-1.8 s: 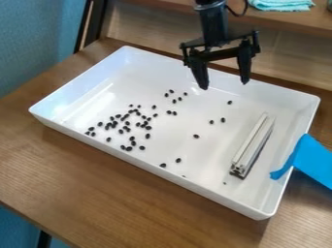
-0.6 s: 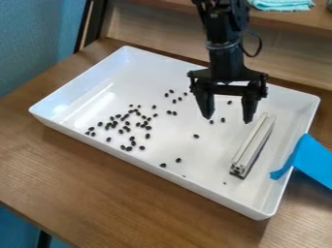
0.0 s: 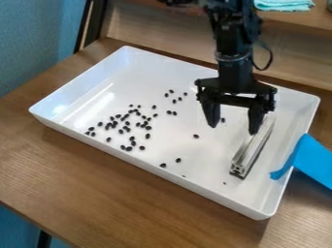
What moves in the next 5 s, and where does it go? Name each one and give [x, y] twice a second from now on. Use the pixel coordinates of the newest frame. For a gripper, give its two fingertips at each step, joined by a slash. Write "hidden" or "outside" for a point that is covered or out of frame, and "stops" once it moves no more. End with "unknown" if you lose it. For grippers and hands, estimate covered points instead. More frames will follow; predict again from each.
aluminum extrusion bar: [253, 146] [253, 146] [253, 146] [251, 146] [230, 139] [188, 126] [145, 113] [93, 113] [91, 114] [164, 118] [209, 134]
black beans: [138, 124] [138, 124] [138, 124] [138, 124] [136, 125] [130, 125] [124, 126] [99, 127] [83, 128] stops
white plastic tray: [180, 128] [180, 128] [180, 128] [180, 128] [180, 128] [180, 128] [179, 128] [174, 135] [171, 138] stops
black robot gripper: [213, 127]/[253, 135] [221, 134]/[261, 142] [227, 140]/[265, 149] [230, 146]/[258, 154] [215, 141]/[234, 146] [173, 127]/[190, 132] [130, 114]/[146, 119] [76, 114]/[92, 119] [73, 115]/[90, 119] [147, 117]/[166, 120] [194, 133]/[214, 137]

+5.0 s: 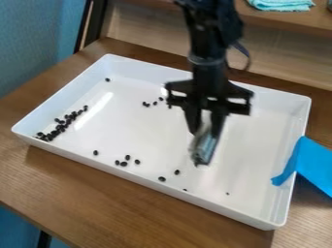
aluminum extrusion bar: [209, 134] [210, 159] [197, 161] [176, 156] [149, 148] [112, 135] [80, 119] [77, 104] [132, 106] [197, 112] [235, 117]
black beans: [83, 128] [83, 128] [83, 128] [82, 128] [80, 127] [75, 125] [69, 122] stops
black robot gripper: [194, 133]/[214, 137] [196, 159]/[216, 163] [183, 163]/[202, 167] [161, 158]/[180, 162] [135, 149]/[153, 153] [97, 136]/[114, 140] [64, 119]/[80, 124] [60, 103]/[76, 108] [116, 105]/[133, 110] [183, 112]/[202, 116] [223, 118]/[243, 121]

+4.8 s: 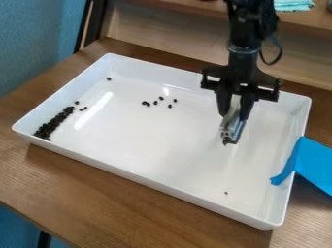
aluminum extrusion bar: [236, 116] [235, 119] [234, 122] [223, 120] [201, 114] [182, 110] [152, 108] [118, 107] [87, 107] [74, 102] [97, 98]
black beans: [68, 120] [68, 120] [68, 120] [68, 120] [68, 120] [67, 120] [62, 121] [57, 123] [53, 124] stops
black robot gripper: [223, 116]/[243, 120] [223, 120]/[242, 124] [223, 124]/[241, 127] [211, 122]/[229, 125] [190, 116]/[207, 118] [171, 111]/[188, 112] [139, 110]/[156, 111] [104, 109]/[119, 110] [72, 107]/[88, 110] [58, 101]/[74, 104] [80, 95]/[98, 98]

